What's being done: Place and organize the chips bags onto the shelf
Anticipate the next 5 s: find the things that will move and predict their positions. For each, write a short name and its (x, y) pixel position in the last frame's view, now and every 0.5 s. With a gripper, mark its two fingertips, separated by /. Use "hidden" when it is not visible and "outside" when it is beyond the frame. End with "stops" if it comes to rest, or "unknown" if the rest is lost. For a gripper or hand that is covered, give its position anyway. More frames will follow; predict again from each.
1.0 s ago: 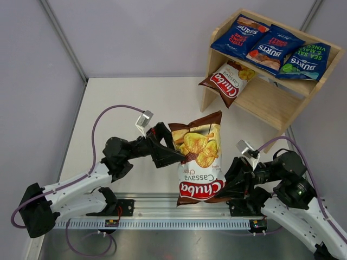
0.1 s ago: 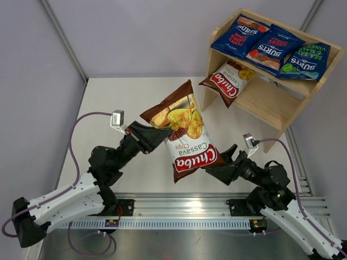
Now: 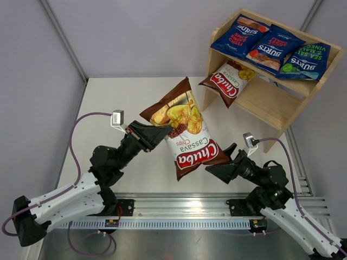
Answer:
brown and white Chuba cassava chips bag: (186, 131) (191, 128) (197, 126) (208, 125) (220, 120) (234, 115) (249, 113) (261, 113) (267, 109) (269, 104) (270, 100)
robot's left gripper: (170, 125)/(170, 126) (172, 118)/(172, 119) (182, 121)/(182, 122) (172, 120)/(174, 122) (138, 129)/(144, 128) (140, 133)/(150, 133) (146, 137)/(156, 139) (152, 143)/(163, 146) (153, 146)/(164, 150) (147, 149)/(159, 155) (143, 150)/(155, 157)
robot's right gripper: (206, 167)/(204, 157) (209, 153)/(203, 142) (213, 146)/(209, 137) (217, 148)/(216, 145) (225, 137)/(225, 136) (236, 131)/(236, 131) (247, 129)/(246, 129) (254, 127)/(254, 129) (257, 121)/(256, 125) (263, 111)/(262, 115) (265, 111)/(263, 117)

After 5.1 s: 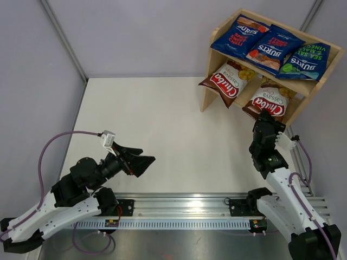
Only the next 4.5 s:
robot's left gripper: (143, 150)/(154, 157) (142, 151)/(154, 157) (141, 150)/(153, 157) (142, 147)/(159, 150) (120, 133)/(137, 128) (102, 136)/(119, 129) (97, 139)/(117, 134) (92, 140)/(113, 138) (98, 141)/(119, 142) (98, 141)/(119, 142)
robot's right gripper: (265, 111)/(263, 117) (265, 105)/(263, 111) (269, 102)/(264, 116) (265, 109)/(261, 126) (245, 115)/(249, 129) (229, 136)/(245, 138) (239, 130)/(258, 130) (248, 137)/(269, 136) (243, 139)/(263, 139) (244, 138)/(264, 138)

